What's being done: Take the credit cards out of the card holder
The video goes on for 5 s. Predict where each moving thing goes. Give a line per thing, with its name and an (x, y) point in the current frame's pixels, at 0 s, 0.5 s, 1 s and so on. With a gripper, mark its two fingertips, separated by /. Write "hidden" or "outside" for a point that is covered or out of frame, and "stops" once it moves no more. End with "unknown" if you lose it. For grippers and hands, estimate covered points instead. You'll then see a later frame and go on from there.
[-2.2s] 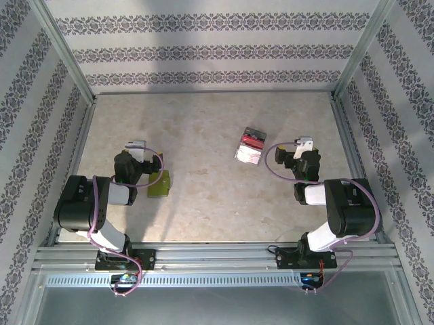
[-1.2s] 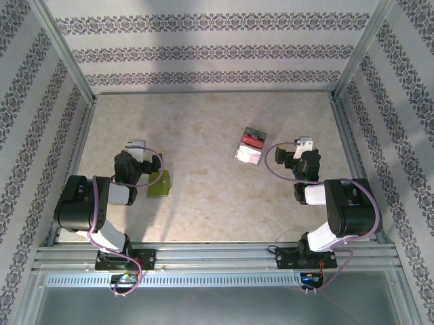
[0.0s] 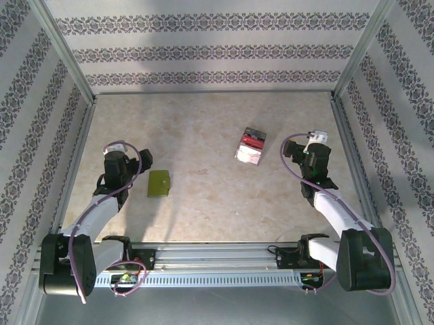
olive green card holder: (159, 183) (159, 183) (159, 183) (175, 180) (192, 177) (206, 173) (213, 168) (218, 163) (227, 155) stops
robot's left gripper: (126, 158)/(147, 150) (145, 179)/(161, 172) (152, 182)/(162, 179) (179, 179)/(181, 179) (193, 179)/(194, 179) (204, 169)/(204, 169) (209, 167)/(210, 167) (210, 165)/(214, 163) (203, 159)/(213, 157) (201, 152)/(211, 151) (223, 157)/(226, 160)
robot's right gripper: (294, 140)/(318, 145) (285, 148)/(309, 154) (274, 149)/(299, 154) (260, 152)/(284, 154) (240, 163)/(262, 167) (218, 164)/(234, 171) (212, 161)/(221, 165) (215, 159)/(218, 161) (222, 151)/(224, 152) (234, 144)/(235, 145) (230, 148)/(231, 149)

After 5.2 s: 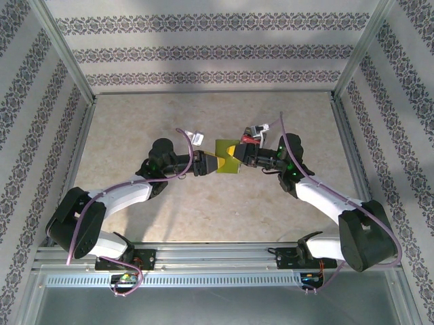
olive green card holder: (227, 156) (225, 158) (223, 160) (222, 161) (221, 162) (220, 163) stops
robot's left gripper: (224, 159)/(226, 162) (226, 161)/(227, 162) (221, 163)/(222, 164) (222, 166)/(224, 167) (223, 167)/(224, 168) (223, 167)/(224, 168) stops
robot's right gripper: (227, 149)/(228, 150) (225, 148)/(227, 149) (235, 151)/(244, 153) (227, 159)/(237, 159) (225, 159)/(234, 159) (225, 159)/(234, 160) (226, 160)/(232, 161) (230, 162)/(230, 162) (233, 164)/(233, 164) (242, 165)/(252, 166) (239, 165)/(252, 167)

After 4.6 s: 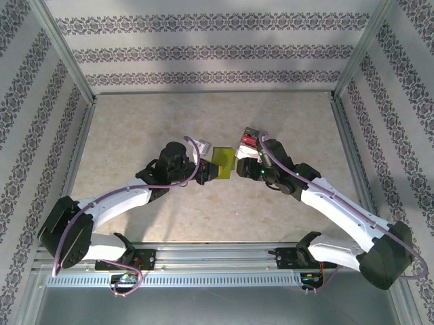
olive green card holder: (222, 163) (222, 166) (222, 166) (222, 171) (221, 176) (220, 179) (219, 178) (218, 177) (209, 151) (202, 144) (192, 137)
robot's left gripper: (221, 167)/(223, 168) (221, 170)/(223, 171) (222, 170)/(223, 171) (221, 170)/(225, 172) (210, 181)/(223, 183) (204, 182)/(220, 182) (204, 178)/(219, 178) (200, 177)/(217, 176) (181, 157)/(197, 152) (187, 156)/(195, 144) (187, 146)/(187, 130)
robot's right gripper: (241, 165)/(255, 166) (235, 165)/(247, 166) (234, 166)/(237, 167) (237, 171)/(237, 171) (237, 185)/(237, 185) (234, 188)/(234, 188) (227, 179)/(227, 179) (225, 177)/(225, 177) (216, 151)/(216, 151) (209, 145)/(209, 145) (199, 135)/(199, 135)

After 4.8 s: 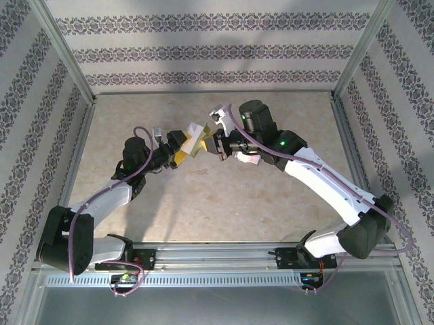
olive green card holder: (195, 140) (188, 131) (187, 133) (186, 133) (188, 134) (194, 138) (206, 146) (211, 148) (212, 147) (216, 149) (223, 153)
robot's left gripper: (188, 150)/(192, 136) (190, 144)/(186, 126) (190, 142)/(183, 127) (188, 137)/(185, 129) (186, 134)/(186, 133) (199, 144)/(200, 143) (205, 145)/(206, 145) (211, 145)/(212, 145) (213, 145)/(214, 145) (209, 145)/(215, 154) (207, 148)/(212, 160)
robot's right gripper: (203, 141)/(203, 141) (191, 131)/(191, 131) (191, 129)/(191, 129) (205, 139)/(205, 139) (208, 145)/(209, 145) (207, 135)/(215, 133) (223, 136)/(233, 136) (218, 139)/(226, 141) (218, 137)/(221, 137) (228, 136)/(229, 136) (234, 144)/(234, 144)

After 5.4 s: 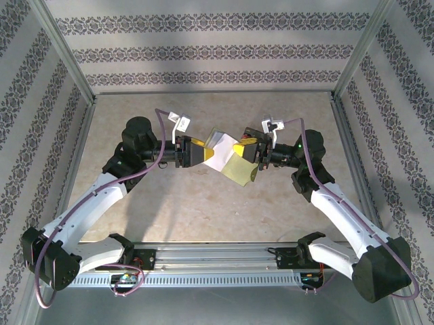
olive green card holder: (229, 157) (229, 158) (229, 156) (229, 151) stops
robot's left gripper: (212, 149)/(214, 154) (213, 150)/(214, 152) (214, 149)/(215, 150) (210, 145)/(210, 145) (207, 139)/(207, 139) (211, 143)/(211, 143) stops
robot's right gripper: (235, 145)/(235, 144) (234, 145)/(234, 144) (235, 144)/(235, 143) (235, 144)/(243, 139) (246, 143)/(265, 144) (216, 139)/(234, 138) (218, 130)/(232, 132) (217, 131)/(227, 132) (227, 133)/(232, 134) (234, 136)/(245, 136) (246, 137)/(259, 136)

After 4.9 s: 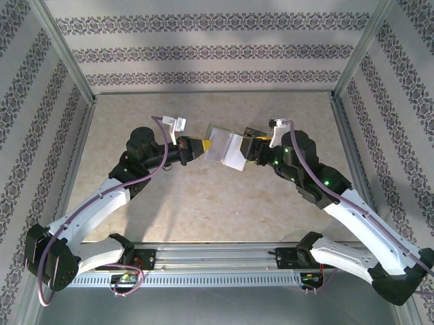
robot's right gripper: (244, 139)/(258, 138) (225, 138)/(238, 136) (213, 135)/(227, 134) (213, 132)/(225, 132) (219, 131)/(225, 131) (218, 137)/(229, 136) (209, 147)/(224, 144) (212, 147)/(228, 143) (218, 144)/(225, 142) (221, 143)/(221, 143) (222, 143)/(222, 143)

